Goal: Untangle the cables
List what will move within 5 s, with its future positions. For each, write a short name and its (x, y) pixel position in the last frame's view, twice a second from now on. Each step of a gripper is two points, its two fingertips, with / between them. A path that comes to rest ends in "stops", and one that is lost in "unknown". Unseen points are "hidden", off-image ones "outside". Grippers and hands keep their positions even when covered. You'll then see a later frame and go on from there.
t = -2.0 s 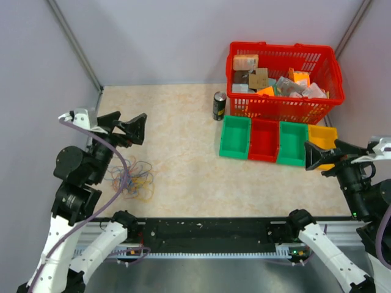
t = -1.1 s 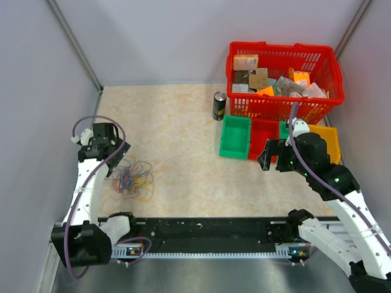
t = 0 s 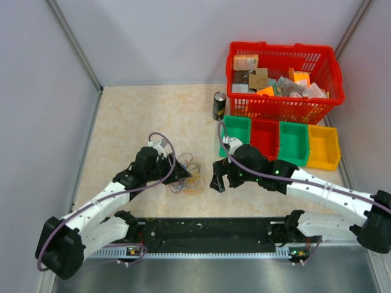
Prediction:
tangle of multicolored cables: (183, 177) (178, 174) (178, 174) (177, 175) (181, 187) (181, 187) (181, 187) (181, 187) (183, 187) stops
thin yellow cable: (178, 189) (179, 186) (179, 186) (181, 171) (197, 165) (195, 164) (194, 164) (193, 164) (201, 158) (224, 146) (263, 138)
thin yellow cable: (192, 181) (191, 181) (191, 181) (191, 183) (195, 189) (195, 189) (195, 189) (195, 189) (198, 185) (202, 183) (202, 183)
robot's left gripper: (184, 177)/(190, 174) (152, 183)/(166, 172) (172, 204)/(174, 202) (172, 134)/(172, 134) (221, 121)/(221, 121) (204, 122)/(204, 122) (201, 124)/(201, 124) (200, 124)/(200, 124) (168, 138)/(181, 143) (191, 172)/(195, 172) (183, 175)/(187, 174)
robot's right gripper: (211, 185)/(227, 177) (195, 190)/(205, 183) (195, 189)/(206, 182) (212, 180)/(227, 174) (220, 173)/(233, 161) (193, 157)/(201, 148) (188, 163)/(196, 154) (185, 159)/(195, 148) (195, 121)/(195, 121) (190, 113)/(190, 112) (253, 83)/(253, 83)

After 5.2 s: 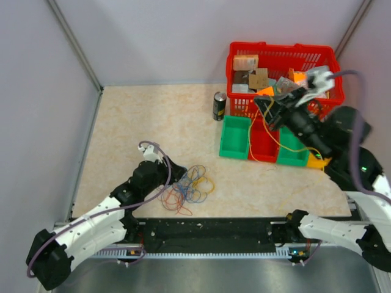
thin yellow cable: (276, 136) (277, 128) (283, 120) (294, 126) (290, 127) (294, 135) (294, 140) stops
robot's left gripper: (179, 171)/(185, 169) (185, 168)/(195, 168) (187, 168)/(197, 169) (188, 169)/(197, 170) (187, 168)/(196, 170) (187, 170)/(197, 171) (187, 170)/(196, 172) (184, 171)/(193, 173) stops
robot's right gripper: (254, 96)/(254, 96) (292, 117)/(293, 117) (320, 115)/(320, 115) (331, 111)/(331, 111) (329, 125)/(329, 125) (334, 130)/(335, 130) (332, 134)/(332, 134) (330, 123)/(330, 123) (306, 136)/(306, 136) (291, 136)/(304, 144) (286, 139)/(306, 149)

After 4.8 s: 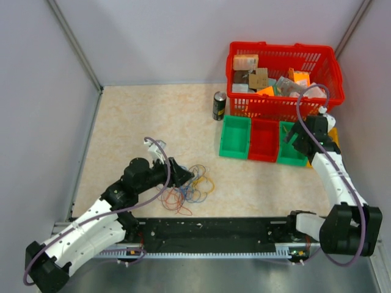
robot's right gripper: (289, 140)/(308, 151) (296, 139)/(312, 151) (296, 128)/(313, 139) (310, 142)/(315, 144) (288, 135)/(288, 135) (287, 131)/(297, 138) (294, 142)/(302, 148) (289, 139)/(289, 139) (286, 132)/(295, 139) (287, 133)/(302, 141) (233, 145)/(245, 143)

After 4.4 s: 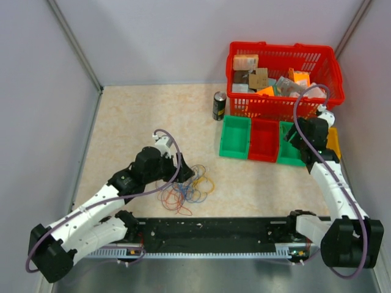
tangle of multicolored cables: (185, 189) (185, 189) (185, 189) (184, 188) (179, 184) (176, 183) (176, 185) stops
thin yellow cable: (202, 183) (202, 183) (202, 183) (203, 182) (214, 161) (216, 151) (205, 167) (199, 167) (202, 153) stops
robot's left gripper: (180, 172)/(194, 173) (186, 177)/(196, 177) (186, 184)/(195, 182) (185, 191)/(193, 189) (178, 189)/(184, 185) (166, 183)/(176, 178) (173, 160)/(184, 164) (199, 169)/(205, 171) (180, 171)/(182, 170) (185, 160)/(192, 167) (194, 155)/(197, 156)
robot's right gripper: (288, 134)/(303, 142) (246, 140)/(259, 140) (197, 163)/(202, 160) (201, 170)/(201, 170) (216, 121)/(216, 121) (242, 102)/(242, 102) (202, 155)/(202, 155) (202, 145)/(203, 145) (237, 121)/(237, 121) (209, 127)/(210, 127) (208, 127)/(208, 127)

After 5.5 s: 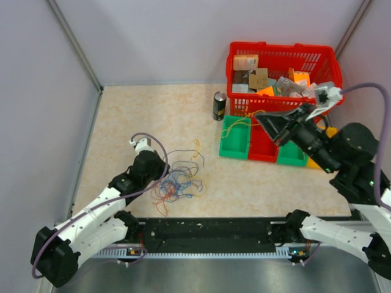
thin yellow cable: (225, 133) (236, 136) (248, 139) (255, 145) (262, 146) (265, 146) (265, 147) (273, 151) (288, 155) (299, 157) (318, 160)
robot's left gripper: (168, 165)/(168, 165) (147, 176)/(147, 176) (148, 175)/(155, 172) (185, 159)/(197, 165) (219, 172)/(227, 182) (199, 167)/(213, 169) (218, 180)/(224, 178) (163, 155)/(163, 155) (137, 160)/(137, 160) (123, 158)/(123, 158) (119, 157)/(119, 157)
robot's right gripper: (255, 113)/(255, 113) (318, 119)/(318, 119) (334, 122)/(334, 122) (289, 123)/(289, 123) (293, 127)/(293, 127) (295, 128)/(296, 128) (294, 129)/(294, 129) (339, 130)/(340, 130) (363, 136)/(363, 136) (381, 143)/(382, 143) outside

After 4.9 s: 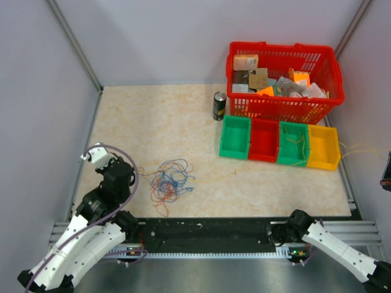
thin yellow cable: (318, 160) (320, 160) (358, 163) (326, 152) (282, 138) (294, 139) (297, 141) stops
robot's left gripper: (119, 157)/(119, 157) (109, 157)/(109, 157) (110, 157)/(110, 157) (138, 152)/(138, 152) (143, 154)/(143, 154) (145, 155)/(145, 155) (144, 154)/(144, 154) (147, 154)/(147, 154) (155, 154)/(155, 154) (159, 150)/(159, 150) (180, 157)/(180, 157)
robot's right gripper: outside outside outside (300, 130)/(301, 130) (297, 110)/(297, 110) (326, 93)/(326, 93) (319, 92)/(320, 92) (305, 135)/(305, 135) (289, 144)/(297, 148) (291, 131)/(311, 140) (196, 167)/(208, 155)

